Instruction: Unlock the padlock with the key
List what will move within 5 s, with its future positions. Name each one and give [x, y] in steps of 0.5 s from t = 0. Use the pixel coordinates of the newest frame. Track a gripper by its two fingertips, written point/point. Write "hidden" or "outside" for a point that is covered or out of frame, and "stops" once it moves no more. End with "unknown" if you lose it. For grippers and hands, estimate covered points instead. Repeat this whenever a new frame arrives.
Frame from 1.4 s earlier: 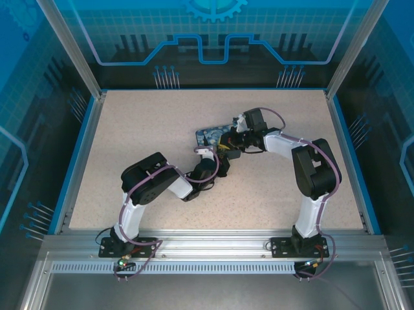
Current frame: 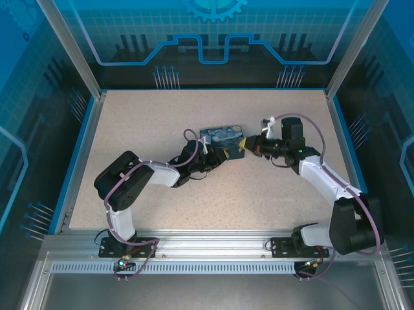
small blue padlock: [226, 155] [226, 152] [225, 149] [225, 148] stops
small metal key: [240, 148] [239, 153] [238, 159] [237, 159] [235, 156] [234, 154] stops
robot's left gripper: [226, 157]/[227, 156] [225, 152]/[226, 151] [225, 150]/[225, 149] stops
robot's right gripper: [241, 144]/[241, 144] [242, 171]/[242, 172] [241, 163]/[241, 163] [240, 159]/[240, 160] [236, 157]/[236, 157] [236, 154]/[236, 154] [238, 152]/[238, 153] [238, 152]/[238, 152] [236, 151]/[236, 151] stops

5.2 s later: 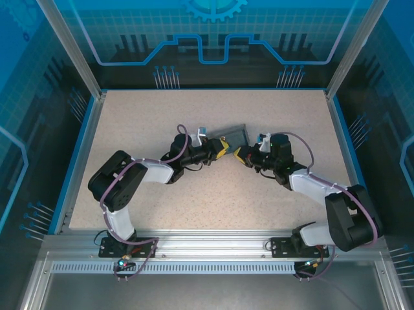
blue Starry Night tin box: [226, 140] [226, 140] [226, 140] [225, 139] [223, 138] [223, 137] [221, 136] [218, 134] [215, 133] [215, 135] [216, 137]
small blue padlock: [226, 146] [226, 146] [226, 145] [225, 144] [224, 142] [223, 141] [222, 140] [220, 139] [218, 139] [219, 143] [221, 146]
small metal key: [233, 152] [232, 152] [232, 151] [231, 149] [230, 147] [229, 146] [228, 144] [225, 142] [223, 142] [224, 147] [226, 151]
robot's left gripper: [226, 148]/[227, 146] [226, 148]/[227, 146] [226, 148]/[227, 146] [225, 145]/[225, 144] [224, 144]/[225, 143] [224, 143]/[224, 142] [223, 143]/[224, 142] [220, 140]/[220, 139] [219, 141]/[219, 139] [219, 145]/[220, 144] [220, 148]/[221, 147]
robot's right gripper: [235, 153]/[235, 153] [235, 153]/[236, 153] [234, 151]/[234, 151] [233, 148]/[233, 148] [232, 146]/[232, 146] [232, 144]/[232, 144] [229, 143]/[229, 143] [224, 139]/[224, 139] [224, 139]/[224, 139] [223, 140]/[225, 144] [230, 141]/[238, 148]

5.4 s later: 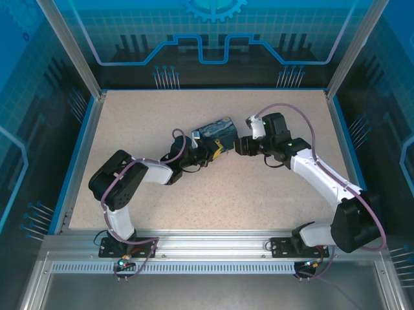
small blue padlock: [221, 147] [222, 147] [223, 148] [223, 148] [223, 148] [223, 149] [223, 154] stops
small metal key: [226, 152] hidden hidden hidden hidden hidden [226, 160] [225, 163] stops
robot's left gripper: [221, 149]/[221, 147] [221, 150]/[221, 149] [222, 150]/[223, 149] [223, 150]/[223, 149] [222, 150]/[223, 149] [223, 150]/[224, 148] [220, 156]/[221, 155] [220, 161]/[221, 160] [213, 169]/[223, 160] [207, 163]/[220, 154] [201, 163]/[216, 154]
robot's right gripper: [236, 145]/[244, 143] [228, 157]/[237, 151] [226, 156]/[234, 150] [226, 156]/[232, 151] [228, 153]/[228, 153] [225, 153]/[231, 150] [234, 155]/[241, 155] [229, 161]/[235, 162] [228, 157]/[236, 159] [225, 145]/[233, 148] [230, 148]/[238, 150]

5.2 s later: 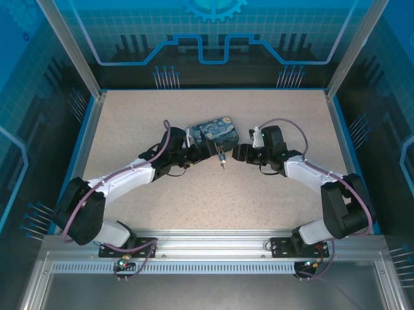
robot's left gripper: [199, 158]/[215, 150] [194, 133]/[213, 128] [194, 116]/[213, 110] [193, 117]/[212, 111] [182, 124]/[202, 118] [182, 125]/[201, 117] [183, 126]/[201, 118] stops
robot's right gripper: [232, 153]/[241, 155] [237, 155]/[247, 156] [239, 156]/[248, 157] [231, 159]/[239, 160] [223, 161]/[231, 160] [221, 159]/[229, 158] [219, 157]/[226, 156] [220, 159]/[226, 158] [221, 159]/[226, 158] stops

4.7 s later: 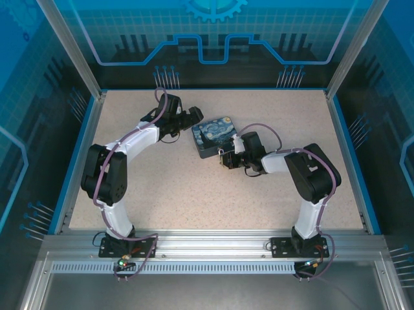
small blue padlock: [222, 156] [222, 155] [222, 155] [223, 156] [223, 156] [225, 157] [226, 155] [224, 153] [229, 146] [232, 144] [234, 144]
small metal key: [223, 165] [223, 165] [223, 165] [222, 165] [221, 165] [223, 166] [223, 165] [221, 162] [225, 155] [229, 152] [232, 152]
robot's left gripper: [182, 128]/[199, 117] [179, 131]/[197, 121] [183, 129]/[204, 127] [178, 135]/[199, 136] [178, 138]/[199, 140] [179, 137]/[200, 139] [180, 137]/[201, 139] [182, 137]/[203, 140] [182, 137]/[203, 140] [185, 138]/[206, 140] [186, 138]/[207, 141]
robot's right gripper: [222, 160]/[224, 159] [223, 160]/[223, 160] [222, 160]/[223, 160] [221, 160]/[222, 160] [221, 160]/[222, 160] [225, 161]/[226, 161] [226, 159]/[226, 160] [222, 156]/[222, 157] [226, 151]/[227, 151] [232, 146]/[232, 147] [234, 149]/[235, 149]

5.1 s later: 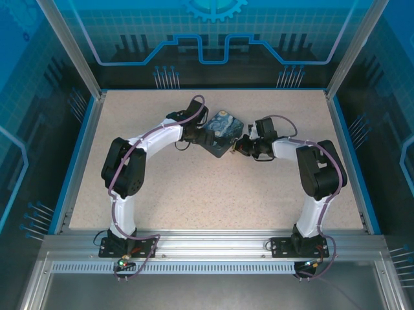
small blue padlock: [235, 144] [235, 144] [238, 142] [241, 140] [245, 138] [251, 145] [255, 163] [260, 175] [265, 177] stops
small metal key: [232, 152] [232, 152] [235, 150] [237, 149] [240, 147] [248, 154] [253, 171] [257, 183] [260, 186] stops
robot's left gripper: [187, 138]/[207, 141] [188, 139]/[209, 142] [189, 139]/[209, 142] [189, 138]/[209, 142] [188, 138]/[209, 141] [181, 136]/[202, 140] [169, 133]/[193, 135] [165, 139]/[189, 141] [162, 140]/[186, 141] [150, 144]/[175, 145] [127, 139]/[152, 135]
robot's right gripper: [235, 148]/[236, 149] [235, 148]/[236, 148] [233, 142]/[233, 142] [242, 143]/[242, 144] [244, 142]/[244, 142] [250, 150]/[251, 150] [255, 171]/[255, 171] [258, 175]/[260, 176] [266, 164]/[282, 175] [272, 151]/[290, 162] [282, 139]/[304, 147]

